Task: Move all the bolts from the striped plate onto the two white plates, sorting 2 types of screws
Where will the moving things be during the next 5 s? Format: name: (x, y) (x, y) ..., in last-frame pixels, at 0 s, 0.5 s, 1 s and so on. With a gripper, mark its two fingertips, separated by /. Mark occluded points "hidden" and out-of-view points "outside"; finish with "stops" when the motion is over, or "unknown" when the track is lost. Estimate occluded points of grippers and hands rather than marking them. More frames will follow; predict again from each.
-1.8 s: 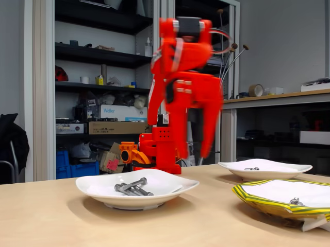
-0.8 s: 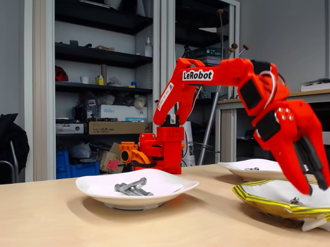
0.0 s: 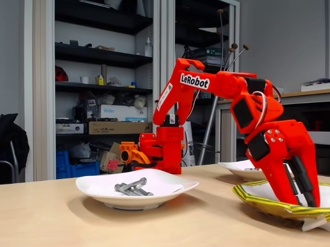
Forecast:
short silver bolt: (298, 203) (299, 203) (299, 182) (294, 161) (275, 162) (265, 168) stops
gripper: (312, 214)/(305, 215) (298, 215)/(297, 215) (295, 178)/(295, 178) (300, 155)/(300, 155) (266, 155)/(266, 155) (282, 149)/(274, 152) (316, 169)/(311, 170) (309, 177)/(295, 181) (323, 197)/(308, 201) (307, 198)/(293, 201) (290, 201)/(285, 203)

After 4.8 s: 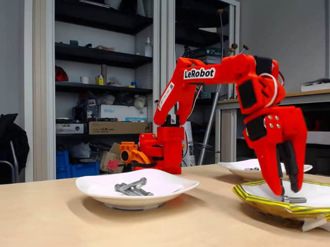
short silver bolt: (294, 200) (292, 199) (292, 191) (292, 184) (289, 146) (275, 152) hidden hidden hidden hidden hidden
gripper: (295, 193)/(286, 195) (282, 200)/(285, 202) (284, 203)/(284, 203) (287, 191)/(287, 191) (286, 148)/(286, 148) (274, 151)/(274, 151) (273, 154)/(271, 156) (288, 136)/(288, 136) (265, 127)/(265, 127) (225, 154)/(225, 154) (200, 176)/(200, 176)

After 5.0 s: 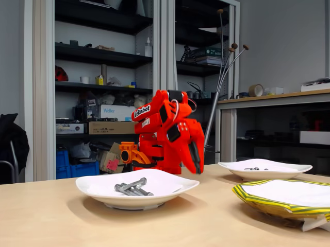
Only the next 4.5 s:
gripper: (200, 176)/(200, 176) (195, 183)/(195, 183) stops

